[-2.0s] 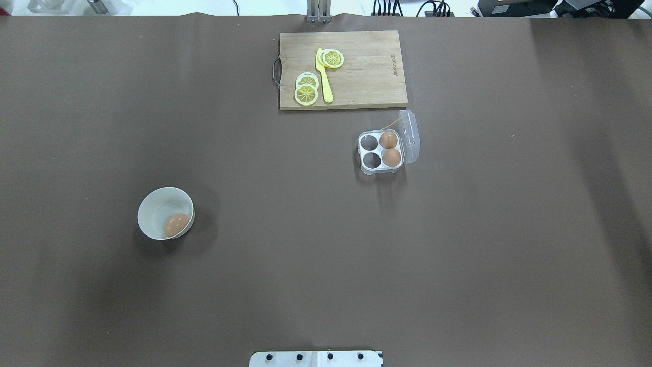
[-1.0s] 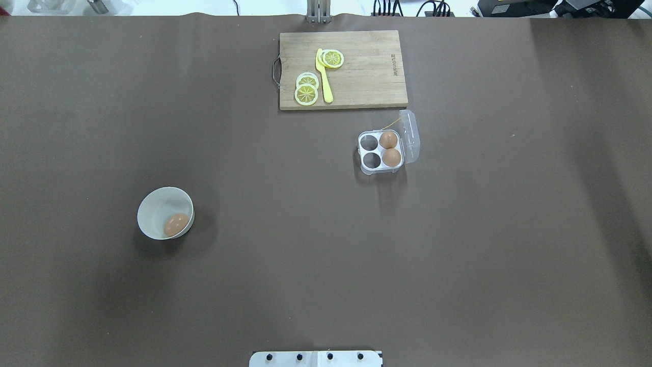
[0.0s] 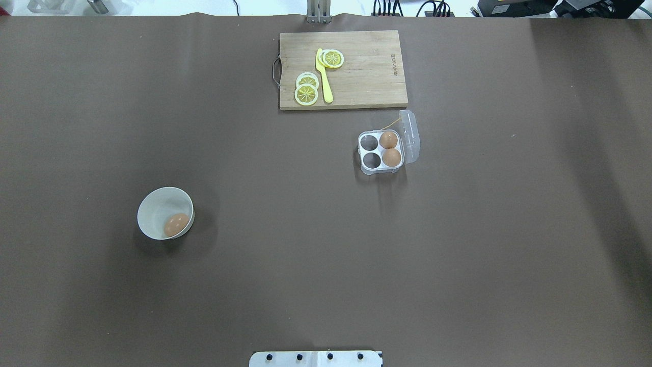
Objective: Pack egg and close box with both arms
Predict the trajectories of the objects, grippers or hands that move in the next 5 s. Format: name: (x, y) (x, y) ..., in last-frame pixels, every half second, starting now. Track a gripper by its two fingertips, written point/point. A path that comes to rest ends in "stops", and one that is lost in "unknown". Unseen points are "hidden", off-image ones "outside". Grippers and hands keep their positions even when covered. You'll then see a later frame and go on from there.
robot's left gripper: outside outside outside outside/(22, 127) (75, 143)/(107, 154) (121, 177)/(153, 187) (147, 198)/(175, 207) (153, 205)/(176, 212) (161, 211)/(183, 218) (162, 214)/(184, 221) (165, 220)/(187, 228)
robot's right gripper: outside outside outside outside (640, 132)/outside (612, 129)/(649, 130) (598, 127)/(635, 129) stops

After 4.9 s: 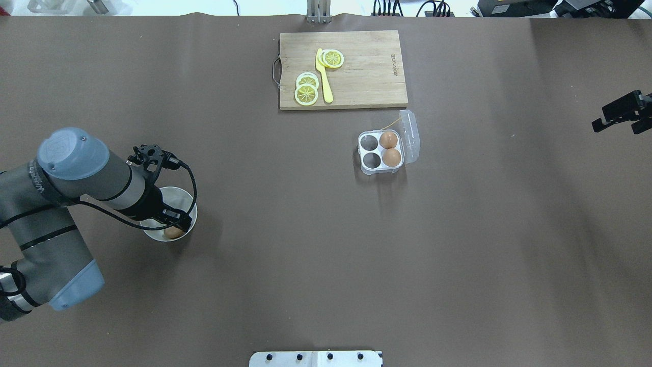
brown egg: (175, 228) (175, 227) (174, 226) (185, 203) (213, 176) (256, 159) (298, 154) (340, 150) (370, 148) (379, 150) (380, 150)
robot's left gripper: (165, 219)/(187, 227) (167, 221)/(187, 228) (170, 221)/(187, 228) (174, 202)/(191, 209) (207, 170)/(225, 175) (251, 148)/(266, 154) (313, 138)/(329, 145) (343, 143)/(360, 149) (360, 142)/(376, 149) (367, 146)/(384, 152) (369, 144)/(386, 151)

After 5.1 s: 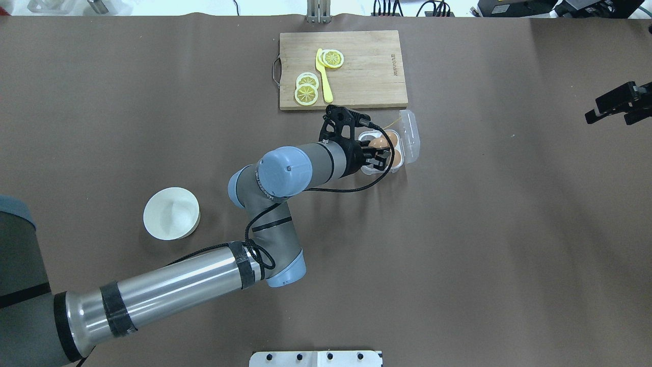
robot's left gripper: (369, 144)/(386, 151) (368, 144)/(386, 151) (360, 141)/(392, 154) (363, 138)/(393, 146) (350, 127)/(363, 127) (278, 107)/(307, 98) (139, 61)/(169, 47) (51, 54)/(80, 44) (44, 56)/(72, 46) (30, 55)/(58, 45) outside
robot's right gripper: (588, 120)/(626, 120) (588, 119)/(625, 120) (588, 119)/(625, 120) (586, 117)/(623, 118) (572, 114)/(608, 115) (540, 113)/(577, 117) (501, 125)/(530, 127) (455, 137)/(457, 137) (402, 139)/(402, 139) (379, 135)/(379, 135) (384, 120)/(397, 123)

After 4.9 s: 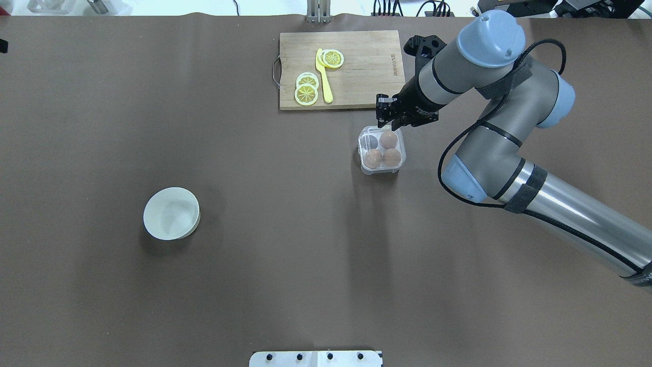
robot's left gripper: outside/(6, 49) outside outside outside outside outside stops
robot's right gripper: (382, 123)/(393, 125) (413, 95)/(449, 102) (499, 78)/(539, 77) (628, 79)/outside outside outside outside outside stops

